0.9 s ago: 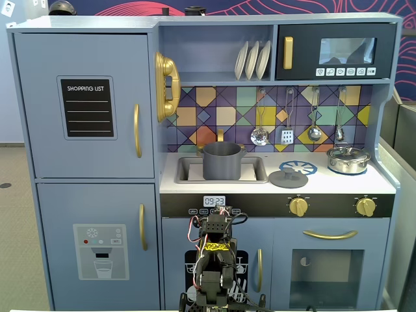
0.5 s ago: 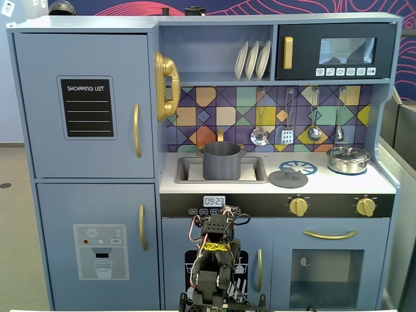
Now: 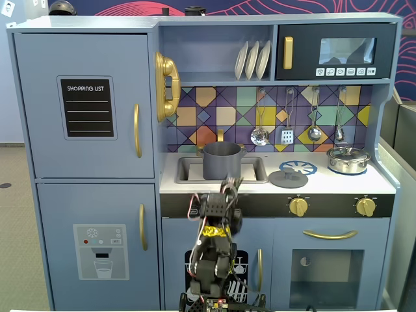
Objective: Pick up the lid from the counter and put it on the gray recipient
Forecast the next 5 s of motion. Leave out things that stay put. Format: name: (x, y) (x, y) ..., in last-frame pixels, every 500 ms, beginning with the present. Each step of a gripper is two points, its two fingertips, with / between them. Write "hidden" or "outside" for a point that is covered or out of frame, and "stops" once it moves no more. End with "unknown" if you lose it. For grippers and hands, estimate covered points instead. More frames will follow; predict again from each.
gray pot lid: (289, 179) (289, 179) (289, 179) (289, 179) (289, 179) (289, 179) (292, 179) (288, 177) (271, 155) (246, 140) (224, 144)
black robot gripper: (235, 207)/(231, 206) (261, 184)/(254, 183) (279, 176)/(268, 174) (291, 174)/(277, 173) (296, 174)/(282, 173) (301, 173)/(286, 172) (296, 172)/(288, 172) (290, 169)/(284, 168) (274, 149)/(267, 148) (249, 134)/(243, 134) (227, 138)/(221, 138)

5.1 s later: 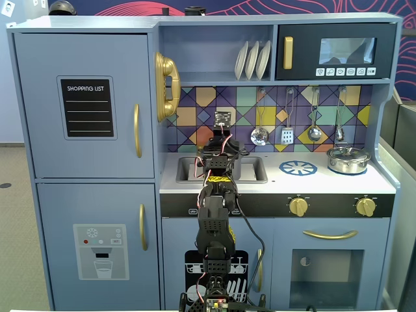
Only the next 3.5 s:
black robot gripper: (226, 140)/(220, 140) (228, 140)/(220, 140) (232, 141)/(217, 141) (232, 142)/(217, 142) (232, 140)/(218, 140) (226, 146)/(215, 146) (225, 182)/(218, 182) (224, 219)/(220, 219)

